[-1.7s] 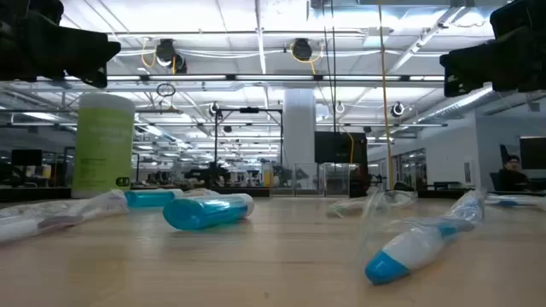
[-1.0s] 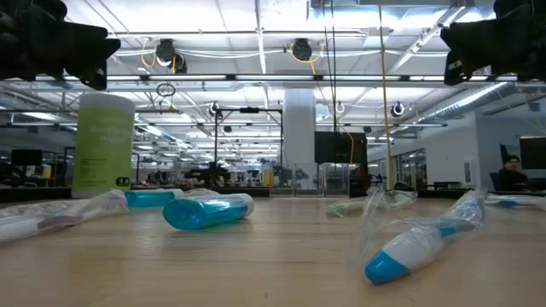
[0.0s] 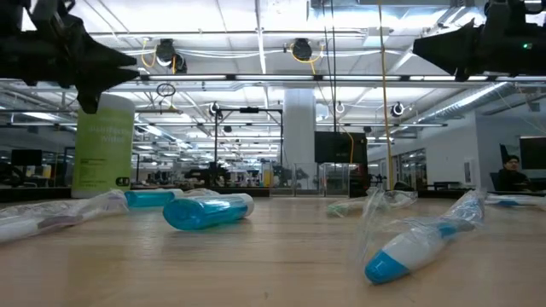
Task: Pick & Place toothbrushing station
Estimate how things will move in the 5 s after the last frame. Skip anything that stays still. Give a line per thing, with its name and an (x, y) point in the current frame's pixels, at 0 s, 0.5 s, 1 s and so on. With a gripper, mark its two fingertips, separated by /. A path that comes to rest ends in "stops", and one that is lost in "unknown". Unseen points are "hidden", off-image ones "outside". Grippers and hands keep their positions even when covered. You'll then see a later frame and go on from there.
robot's left gripper: (141, 76)/(139, 64) (157, 104)/(159, 97) (159, 132)/(163, 127) (153, 156)/(157, 153) (147, 173)/(155, 170) (138, 190)/(148, 189) (134, 200)/(144, 199) (135, 200)/(144, 200) (136, 201)/(142, 201) (139, 203)/(140, 203) (154, 191)/(154, 191)
robot's right gripper: (413, 63)/(412, 67) (413, 61)/(412, 66) (413, 61)/(412, 66) (413, 61)/(412, 66) (413, 61)/(412, 66) (413, 62)/(412, 67) (411, 72)/(410, 76) (400, 94)/(399, 97) (392, 104)/(392, 106) stops

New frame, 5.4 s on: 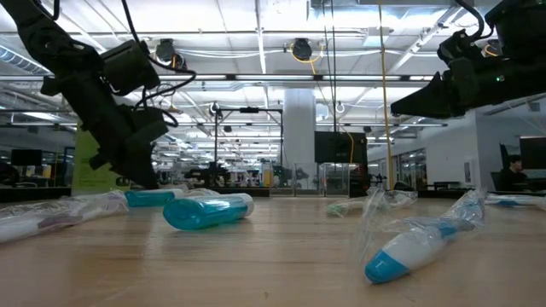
wrapped purple and white toothbrush: (147, 192) (160, 183) (176, 168) (201, 133) (226, 96) (250, 83) (267, 93) (280, 96) (274, 103) (278, 101) (288, 114)
robot's left gripper: (157, 188)/(158, 188) (179, 172)/(180, 172) (199, 150)/(199, 150) (219, 111)/(219, 111) (237, 74)/(237, 74) (259, 61)/(259, 61) (274, 75)/(274, 75) (284, 78)/(284, 78) (279, 83)/(279, 83) (281, 79)/(281, 79) (293, 104)/(293, 104)
robot's right gripper: (391, 106)/(392, 108) (391, 106)/(392, 108) (391, 104)/(392, 107) (391, 104)/(392, 107) (391, 104)/(392, 107) (391, 104)/(392, 107) (391, 104)/(392, 107) (391, 104)/(392, 107) (390, 100)/(391, 103) (389, 90)/(390, 93) (389, 90)/(390, 93)

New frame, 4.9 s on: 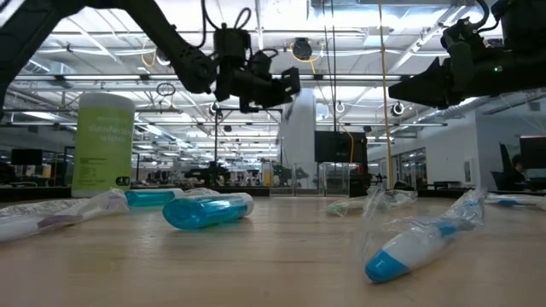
wrapped purple and white toothbrush: (288, 113) (288, 123) (289, 126) (288, 130) (291, 130) (291, 130) (300, 115) (308, 123) (303, 139) (295, 152) (288, 165)
robot's left gripper: (292, 101)/(292, 101) (293, 105)/(293, 105) (296, 110)/(296, 110) (298, 114)/(298, 114) (298, 113)/(298, 113) (298, 113)/(298, 113) (306, 100)/(306, 100) (312, 109)/(312, 109) (307, 127)/(307, 127) (298, 144)/(298, 144) (293, 154)/(295, 154)

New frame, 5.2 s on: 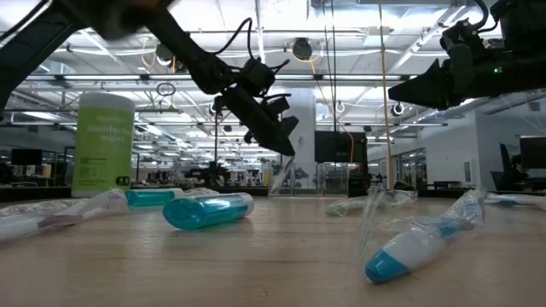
robot's left gripper: (290, 153)/(294, 153) (265, 107)/(269, 105) (247, 62)/(249, 58) (221, 75)/(223, 71) (187, 119)/(189, 116) (159, 154)/(161, 152) (155, 158)/(164, 155) (146, 188)/(158, 184) (140, 198)/(150, 194) (142, 197)/(148, 194) (154, 191)/(159, 188)

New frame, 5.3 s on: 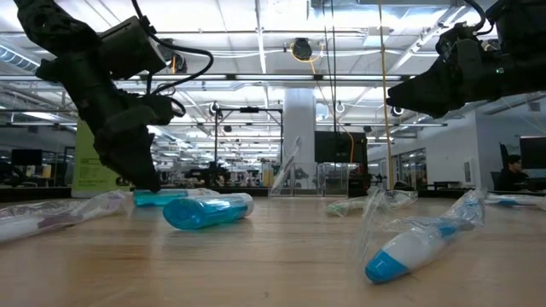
small blue mouthwash bottle: (165, 198) (167, 199) (173, 199) (174, 199) (177, 197) (211, 130) (228, 96) (237, 65) (239, 51) (241, 39) (241, 39)
robot's left gripper: (154, 191)/(158, 188) (161, 191)/(168, 185) (157, 208)/(158, 213) (164, 207)/(165, 208) (174, 199)/(176, 200) (213, 133)/(215, 126) (232, 96)/(233, 88) (238, 75)/(239, 68) (242, 51)/(241, 41) stops
robot's right gripper: (388, 91)/(387, 100) (388, 91)/(387, 100) (388, 91)/(387, 100) (388, 92)/(387, 101) (388, 92)/(387, 101) (384, 77)/(383, 89) (345, 71)/(345, 87) (288, 51)/(288, 67) (262, 22)/(260, 50) (255, 6)/(254, 34) (244, 15)/(244, 38)

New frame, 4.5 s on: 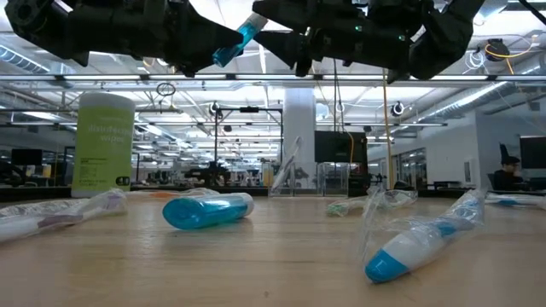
small blue mouthwash bottle: (241, 39) (241, 39) (241, 40) (240, 42) (240, 49) (245, 68) (271, 91) (295, 114) (305, 136) (307, 155) (309, 167)
robot's left gripper: (242, 48)/(241, 37) (242, 48)/(242, 38) (242, 49)/(242, 39) (242, 50)/(242, 40) (242, 51)/(242, 40) (240, 62)/(242, 45) (232, 89)/(237, 80) stops
robot's right gripper: (255, 6)/(254, 34) (244, 15)/(244, 38) (244, 13)/(245, 29) (245, 16)/(245, 26) (245, 18)/(245, 26) (244, 54)/(245, 60) (262, 76)/(264, 80) (294, 99)/(298, 100) (302, 125)/(306, 125) (301, 151)/(306, 151) (303, 155)/(308, 156)

